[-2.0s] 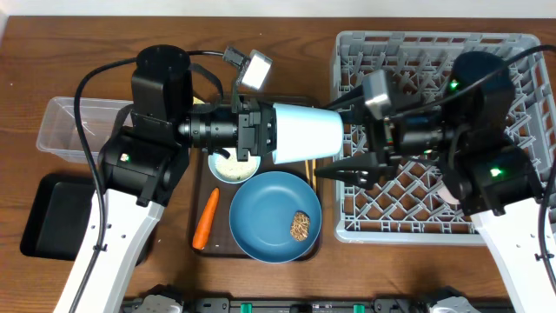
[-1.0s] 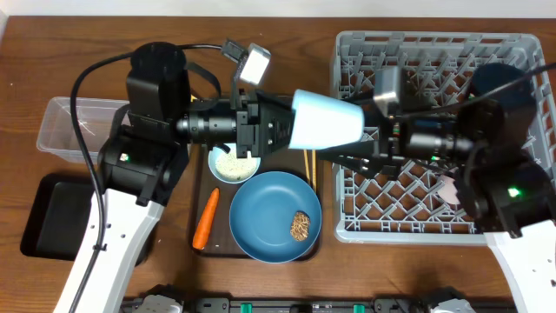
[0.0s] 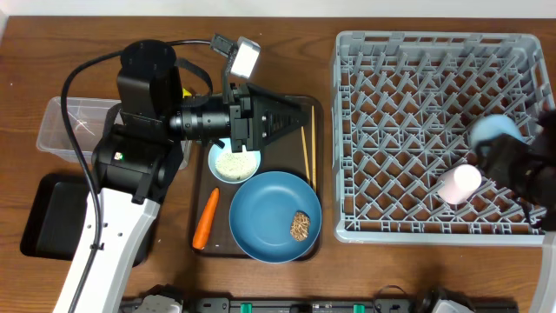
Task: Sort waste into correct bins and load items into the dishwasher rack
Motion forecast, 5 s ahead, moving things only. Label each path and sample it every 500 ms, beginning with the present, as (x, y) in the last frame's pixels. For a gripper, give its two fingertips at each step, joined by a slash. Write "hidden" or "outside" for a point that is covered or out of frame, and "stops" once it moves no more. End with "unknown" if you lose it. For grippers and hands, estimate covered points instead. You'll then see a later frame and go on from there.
light blue cup: (496, 136) (525, 171) (520, 180) (514, 184) (510, 187) stops
robot's left gripper: (302, 107)/(307, 118) (302, 107)/(307, 118) (302, 107)/(307, 118) (295, 102)/(305, 112) (209, 134)/(233, 132) (237, 143)/(253, 143) (249, 148)/(262, 149) (249, 153)/(261, 154) (265, 152)/(279, 154) (268, 156)/(269, 156) (267, 140)/(268, 140)
robot's right gripper: (487, 148)/(512, 163) (521, 169)/(542, 193) (518, 173)/(537, 197) (507, 142)/(529, 172) (456, 114)/(503, 118) (419, 125)/(458, 129) (415, 125)/(454, 130) (416, 123)/(456, 127) stops

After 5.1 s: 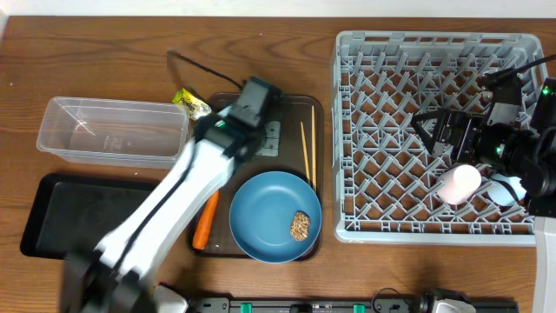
small light blue bowl: hidden hidden (117, 198) (108, 203) (99, 208) (96, 207) (96, 207) (94, 205) (97, 147) (230, 96) (330, 67)
white rice: hidden hidden (118, 209) (116, 223) (114, 237) (114, 240) (115, 240) (114, 238) stops
robot's left gripper: (264, 134)/(265, 134) (159, 141)/(160, 140) (128, 168)/(129, 167) (105, 184)/(106, 183) (95, 196)/(95, 195) (94, 195)/(94, 195) (96, 196)/(95, 195) (92, 194)/(92, 194) (104, 126)/(105, 126) (257, 108)/(257, 109) (349, 65)/(349, 65)
robot's right gripper: (417, 120)/(458, 124) (417, 120)/(458, 124) (417, 119)/(458, 123) (417, 118)/(459, 122) (418, 117)/(459, 121) (418, 117)/(459, 121) (418, 116)/(459, 120) (418, 114)/(460, 118) (419, 111)/(461, 115) (427, 109)/(470, 118) (441, 119)/(487, 138)

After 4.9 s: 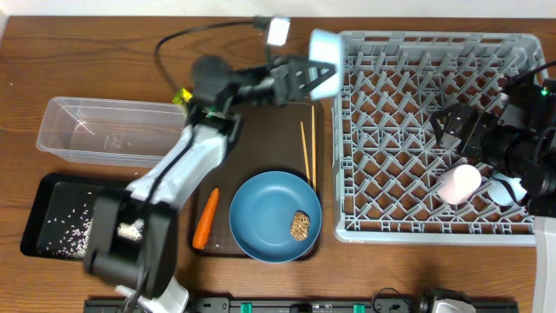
small light blue bowl: (326, 64) (346, 79) (366, 94) (387, 110) (378, 106) (371, 106) stops
robot's left gripper: (337, 67)/(337, 68) (366, 76)/(366, 76) (388, 97)/(388, 97) (399, 109)/(399, 109) (391, 105)/(391, 105) (368, 93)/(374, 93) (338, 91)/(343, 88) (319, 86)/(321, 85) (281, 82)/(289, 79) (227, 168)/(252, 168) (290, 235)/(309, 253)
robot's right gripper: (437, 117)/(482, 134) (446, 121)/(493, 142) (446, 124)/(492, 145) (445, 127)/(493, 149) (446, 131)/(494, 154) (448, 132)/(496, 155) (448, 132)/(496, 155) (448, 133)/(497, 153) stops

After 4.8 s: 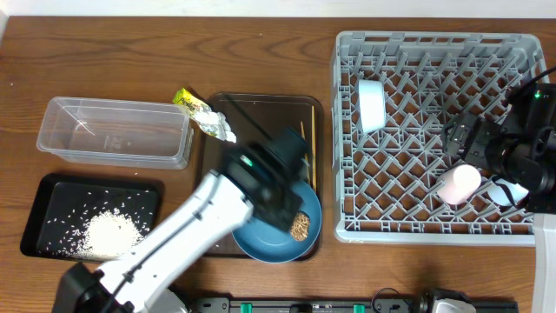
dark blue plate: (275, 217) (275, 217) (275, 216) (263, 214) (260, 212) (258, 208) (252, 203) (242, 194) (231, 162) (127, 170) (78, 169)
brown mushroom: (300, 226) hidden hidden hidden hidden hidden hidden (265, 196) (253, 166) (141, 192) (94, 194)
robot's left gripper: (276, 213)/(298, 227) (285, 248)/(301, 266) (278, 253)/(293, 269) (277, 258)/(284, 265) (286, 248)/(290, 253) (284, 241)/(291, 249) (277, 234)/(282, 238) (273, 234)/(273, 235) (279, 173)/(280, 173) (136, 132)/(137, 132) (96, 135)/(96, 134)

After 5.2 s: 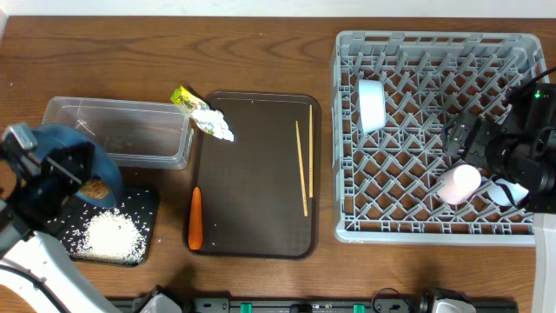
dark blue plate: (73, 166) (68, 180) (74, 171) (167, 50) (309, 46) (372, 75) (394, 93) (400, 100) (406, 106) (410, 115) (412, 119)
brown mushroom: (93, 188) hidden (81, 228) hidden (81, 228) stops
robot's left gripper: (91, 144)/(92, 143) (72, 172)/(73, 172) (84, 164)/(84, 164) (189, 81)/(189, 82) (332, 76)/(333, 77) (379, 97)/(379, 98) (402, 109)/(402, 110) (403, 109)/(403, 110) (412, 119)/(413, 120) (416, 117)/(416, 117) (417, 114)/(417, 115)
robot's right gripper: (448, 129)/(498, 149) (449, 127)/(498, 148) (450, 124)/(499, 145) (451, 121)/(499, 143) (453, 122)/(500, 147) (467, 126)/(512, 155) (477, 130)/(521, 163) (478, 132)/(522, 165) (478, 134)/(522, 166) stops

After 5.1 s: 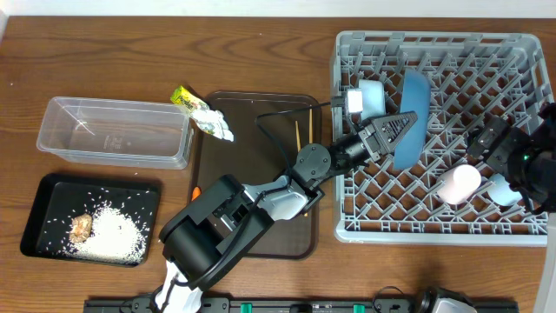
small light blue bowl: (371, 106) (371, 106) (371, 106) (351, 122) (337, 133) (337, 133) (337, 133) (337, 133) (338, 133) hidden hidden
dark blue plate: (412, 120) (409, 129) (404, 131) (381, 134) (367, 136) stops
robot's left gripper: (416, 114)/(417, 114) (415, 112)/(417, 113) (396, 95)/(400, 96) (368, 78)/(374, 81) (347, 80)/(363, 82) (279, 83)/(294, 79) (289, 137)/(295, 137) (306, 137)/(310, 137) (318, 136)/(321, 136) (326, 137)/(329, 138) (299, 131)/(318, 135)

